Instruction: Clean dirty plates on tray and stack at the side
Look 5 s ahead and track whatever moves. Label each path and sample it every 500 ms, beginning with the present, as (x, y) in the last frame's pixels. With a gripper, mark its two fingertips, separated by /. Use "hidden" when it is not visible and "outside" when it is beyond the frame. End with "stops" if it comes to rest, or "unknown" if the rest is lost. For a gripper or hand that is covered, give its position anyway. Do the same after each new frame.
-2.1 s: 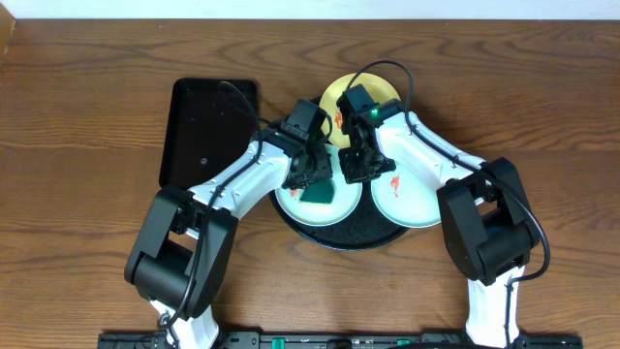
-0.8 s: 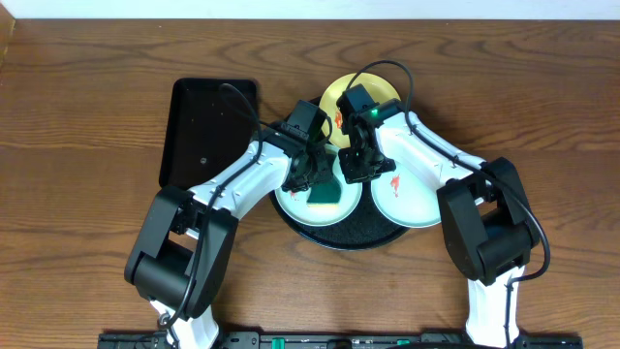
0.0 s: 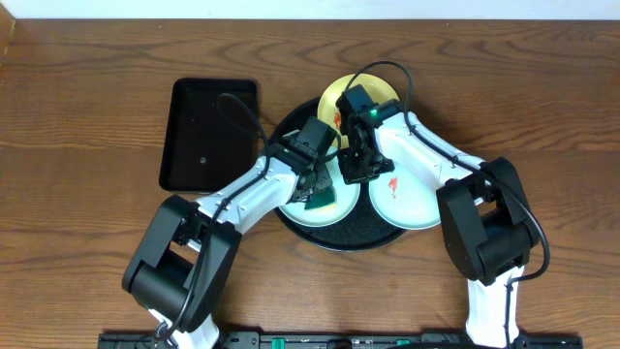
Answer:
green and yellow sponge: (320, 196) (312, 196) (293, 197) (299, 180) (302, 185) (304, 190) (299, 192) (305, 191) (312, 190) (308, 195) (301, 195)
robot's left gripper: (305, 184)/(311, 182) (298, 184)/(301, 182) (274, 186)/(277, 185) (288, 165)/(292, 163) (298, 177)/(301, 176) (292, 177)/(295, 176) (271, 183)/(274, 182) (301, 166)/(304, 165) (306, 174)/(309, 174) (301, 182)/(304, 181) (290, 187)/(293, 187)

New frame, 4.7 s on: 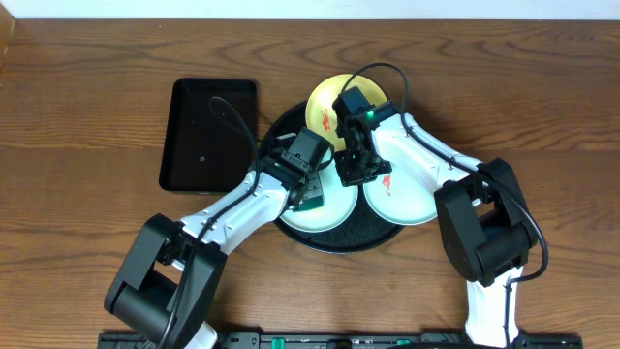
pale green plate: (315, 192) (315, 191) (315, 191) (315, 191) (315, 191) (316, 191) (316, 192) (316, 192) (317, 192) (325, 181) (333, 169)
green and yellow sponge: (307, 197) (298, 194) hidden hidden hidden (276, 154) (282, 157) hidden hidden hidden hidden
robot's left gripper: (297, 184)/(301, 184) (287, 186)/(290, 186) (283, 160)/(287, 159) (279, 158)/(283, 157) (273, 155)/(276, 155) (276, 165)/(279, 164) (287, 172)/(290, 172) (301, 178)/(304, 178) (284, 157)/(288, 157) (227, 163)/(231, 161) (218, 162)/(221, 160)
robot's right gripper: (354, 180)/(354, 180) (354, 180)/(354, 180) (354, 181)/(354, 181) (355, 181)/(355, 181) (355, 180)/(355, 180) (355, 180)/(355, 180) (355, 180)/(355, 180) (355, 179)/(355, 179) (356, 179)/(356, 179) (355, 180)/(355, 180) (355, 164)/(355, 164)

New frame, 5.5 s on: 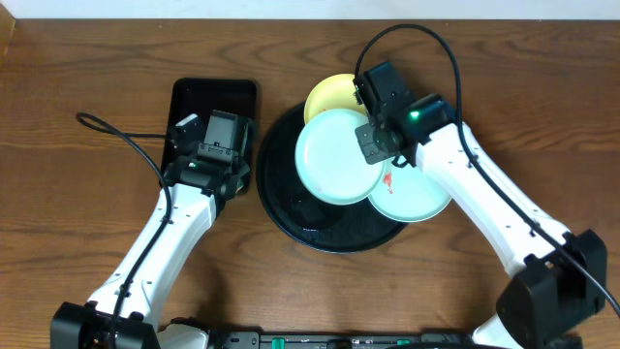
pale green plate: (342, 157) (341, 149) (342, 144) (342, 142) (440, 87) (513, 83) (501, 111) stops
yellow plate: (346, 114) (346, 114) (346, 114) (346, 114) (346, 114) (346, 114) (346, 114) (346, 114) (345, 115) (344, 116) (333, 131)
green and yellow sponge: (231, 180) (231, 180) (232, 180) (232, 180) (232, 180) (233, 180) (233, 180) (241, 180) stops
robot's left gripper: (213, 162)/(216, 160) (215, 161)/(218, 159) (215, 161)/(219, 159) (215, 161)/(219, 159) (215, 163)/(219, 161) (218, 162)/(221, 160) (218, 162)/(221, 160) (227, 159)/(230, 157) stops
robot's right gripper: (381, 138)/(381, 138) (377, 118)/(377, 118) (374, 116)/(374, 116) (372, 120)/(372, 120) (498, 95)/(498, 95) (552, 110)/(552, 110) (519, 105)/(541, 124) (428, 88)/(459, 95) (376, 101)/(406, 98) (384, 109)/(389, 109) (371, 124)/(371, 124)

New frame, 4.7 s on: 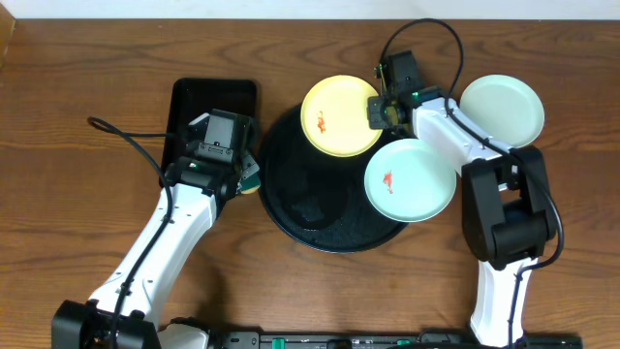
yellow plate: (343, 116) (326, 141) (322, 158) (317, 167) (313, 174) (312, 174) (309, 179) (307, 180) stops
green and yellow sponge: (245, 179) (245, 179) (255, 175) (271, 174) (291, 173) (315, 174) (309, 184) hidden hidden (287, 173) (296, 183)
robot's left gripper: (230, 161)/(234, 159) (230, 161)/(234, 159) (242, 154)/(246, 153) (256, 156)/(259, 154) (280, 155)/(283, 154) (310, 160)/(313, 159) (296, 172)/(298, 171) (279, 178)/(282, 177) (253, 163)/(256, 162) (283, 154)/(286, 153) (283, 170)/(286, 169)
robot's right gripper: (382, 112)/(382, 112) (365, 138)/(365, 138) (361, 154)/(361, 154) (352, 165)/(352, 165) (351, 165)/(351, 165) (351, 165)/(351, 165) (347, 167)/(347, 167) stops

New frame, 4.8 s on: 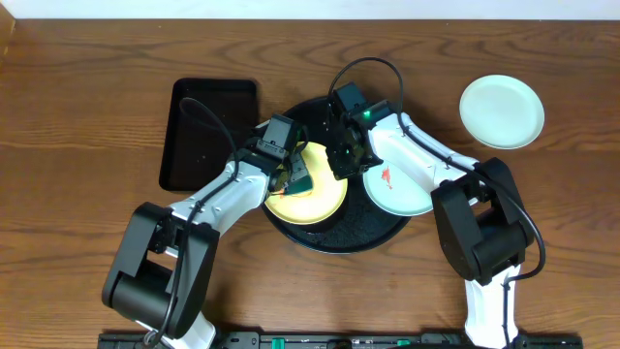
yellow plate: (305, 183) (304, 183) (304, 183) (306, 184) (308, 187) (307, 186) (307, 186) (307, 186) (308, 184) (312, 174) (332, 123)
green and yellow sponge: (297, 182) (294, 184) hidden (303, 185) (293, 195) (276, 196) (288, 174) (291, 177) (275, 138) (262, 119) hidden
robot's left gripper: (286, 168)/(290, 167) (277, 171)/(280, 170) (251, 157)/(254, 155) (295, 167)/(298, 166) (282, 183)/(285, 182) (262, 183)/(266, 182) (272, 152)/(275, 150) (280, 179)/(283, 178) (266, 153)/(269, 152) (249, 133)/(253, 131) (206, 163)/(210, 161)
robot's right gripper: (344, 170)/(344, 170) (344, 170)/(344, 170) (345, 171)/(345, 171) (345, 171)/(345, 171) (345, 170)/(345, 170) (345, 171)/(345, 171) (345, 171)/(345, 171) (345, 171)/(345, 171) (346, 171)/(346, 171) (346, 169)/(346, 169) (370, 102)/(370, 102)

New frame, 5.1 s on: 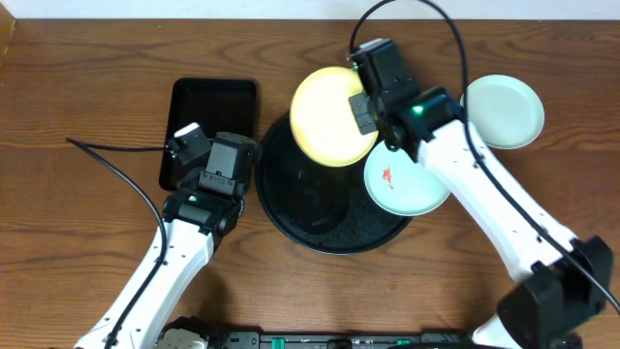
yellow plate: (334, 116) (351, 107) (362, 100) (383, 90) (450, 83) (502, 98) (503, 110) stops
pale green plate: (410, 174) (410, 174) (410, 174) (410, 174) (410, 174) (410, 174) (410, 174) (410, 174) (410, 174) (400, 173) (366, 170)
robot's left gripper: (206, 164)/(210, 162) (207, 164)/(210, 162) (207, 165)/(210, 163) (207, 165)/(210, 163) (207, 165)/(211, 164) (209, 166)/(213, 164) (210, 166)/(213, 165) (214, 163)/(217, 162) (218, 152)/(221, 150) (222, 123)/(226, 122) (217, 130)/(221, 129)
robot's right gripper: (375, 97)/(375, 97) (386, 78)/(386, 78) (362, 72)/(362, 72) (395, 68)/(395, 68) (517, 71)/(517, 71) (553, 115)/(553, 115) (521, 107)/(545, 130) (439, 138)/(479, 151) (429, 162)/(466, 168) (442, 173)/(444, 173) (407, 167)/(407, 167)

